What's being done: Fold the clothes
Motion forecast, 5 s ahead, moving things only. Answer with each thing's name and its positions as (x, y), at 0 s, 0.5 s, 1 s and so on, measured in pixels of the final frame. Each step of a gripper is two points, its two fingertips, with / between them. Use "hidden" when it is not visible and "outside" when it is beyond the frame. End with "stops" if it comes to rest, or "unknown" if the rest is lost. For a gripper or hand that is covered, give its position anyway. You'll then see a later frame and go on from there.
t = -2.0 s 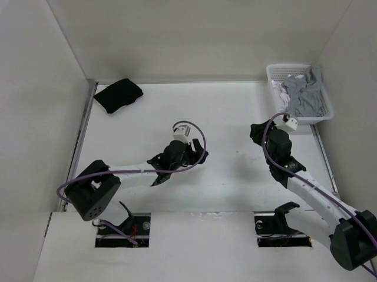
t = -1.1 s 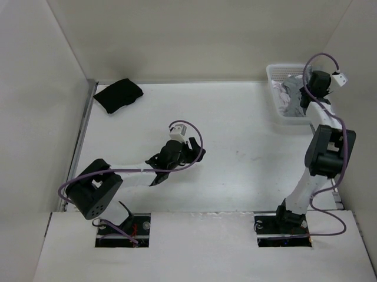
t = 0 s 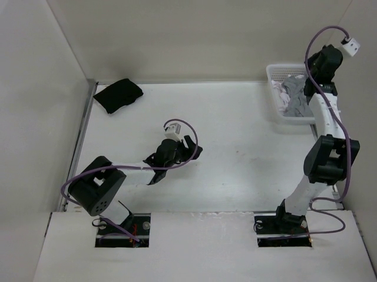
grey tank top: (305, 94) (304, 94) (304, 91) (298, 84) (257, 87) (219, 177) (219, 177) (219, 177) (217, 175) (211, 166) (172, 120)
robot's left gripper: (190, 149)/(201, 148) (189, 149)/(200, 148) (189, 151)/(199, 149) (189, 149)/(199, 147) (172, 133)/(181, 129) (167, 151)/(176, 146) (184, 175)/(193, 175) (184, 193)/(192, 195) (187, 192)/(195, 194) (193, 192)/(194, 193) (155, 138)/(157, 137)
robot's right gripper: (316, 56)/(316, 56) (308, 100)/(313, 106) (311, 99)/(311, 99) (316, 43)/(316, 43) (304, 26)/(304, 26) (244, 139)/(247, 142) (218, 146)/(221, 146) (202, 154)/(208, 154) (213, 152)/(218, 153) (214, 147)/(214, 147) (186, 83)/(186, 83)

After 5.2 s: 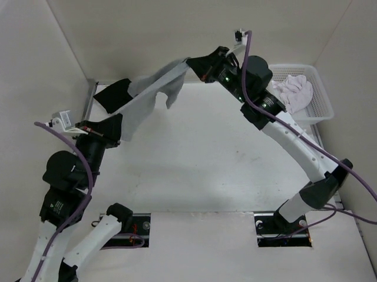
grey tank top: (150, 94) (173, 132) (175, 133) (178, 135) (180, 135) (181, 139) (181, 143) stops
robot's left gripper: (121, 114)/(123, 113) (215, 169)/(222, 172) (177, 140)/(184, 138) (143, 152)/(151, 147) (139, 148)/(142, 147) (138, 168)/(143, 164) (134, 180)/(140, 174) (135, 176)/(140, 170) (137, 172)/(139, 171) (136, 170)/(138, 169) (136, 167)/(138, 166)
robot's right gripper: (188, 59)/(188, 59) (236, 115)/(239, 118) (219, 141)/(222, 142) (215, 159)/(220, 160) (213, 159)/(213, 159) (236, 156)/(236, 156) (236, 159)/(236, 159) (236, 160)/(236, 160) (235, 161)/(239, 163) (233, 165)/(234, 166) (234, 161)/(234, 161)

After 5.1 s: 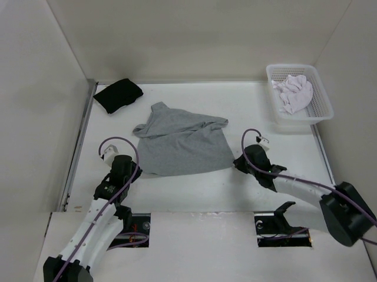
grey tank top: (181, 143) (188, 134) (191, 141) (196, 137) (194, 123) (191, 111) (190, 124) (188, 136) (189, 133) (189, 130) (189, 130)
robot's left gripper: (136, 167)/(138, 166) (114, 113)/(116, 111) (77, 75)/(78, 74) (132, 69)/(134, 67) (102, 30)/(104, 28) (128, 132)/(130, 131) (124, 157)/(126, 156) (138, 119)/(140, 118) (142, 110)/(148, 104) (136, 153)/(141, 147) (139, 153)/(142, 149)
robot's right gripper: (234, 161)/(234, 161) (277, 111)/(277, 111) (307, 53)/(307, 53) (251, 47)/(251, 47) (286, 12)/(286, 12) (254, 142)/(254, 142) (245, 183)/(245, 183) (242, 127)/(242, 127) (236, 98)/(241, 102) (231, 144)/(232, 145) (232, 157)/(237, 160)

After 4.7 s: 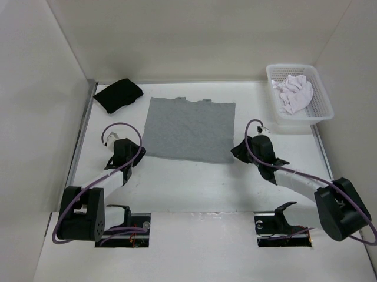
grey tank top: (189, 130) (189, 130) (189, 135) (190, 140) (190, 153) (192, 172) (194, 160) (193, 160) (193, 163) stops
robot's left gripper: (138, 154)/(143, 148) (139, 152)/(142, 149) (140, 152)/(141, 150) (140, 149)/(141, 148) (110, 130)/(111, 129) (132, 134)/(133, 133) (143, 121)/(144, 120) (139, 136)/(140, 135) (138, 163)/(140, 161) (150, 167)/(154, 164) (162, 156)/(166, 153)
robot's right gripper: (232, 150)/(235, 151) (232, 158)/(236, 161) (230, 160)/(233, 161) (230, 158)/(230, 158) (265, 149)/(265, 149) (251, 134)/(251, 134) (242, 115)/(242, 115) (248, 141)/(248, 141) (245, 167)/(245, 167) (242, 166)/(248, 171) (239, 164)/(239, 164)

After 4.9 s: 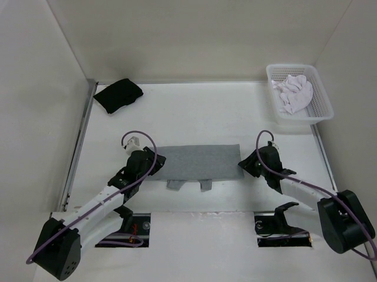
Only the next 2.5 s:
robot's left gripper: (160, 160)/(164, 157) (169, 157)/(173, 155) (171, 152)/(175, 149) (151, 145)/(154, 141) (156, 150)/(160, 147) (152, 153)/(161, 147)
robot's right gripper: (239, 164)/(242, 166) (245, 155)/(245, 155) (224, 146)/(224, 146) (177, 150)/(177, 150) (183, 160)/(183, 160) (235, 152)/(237, 153)

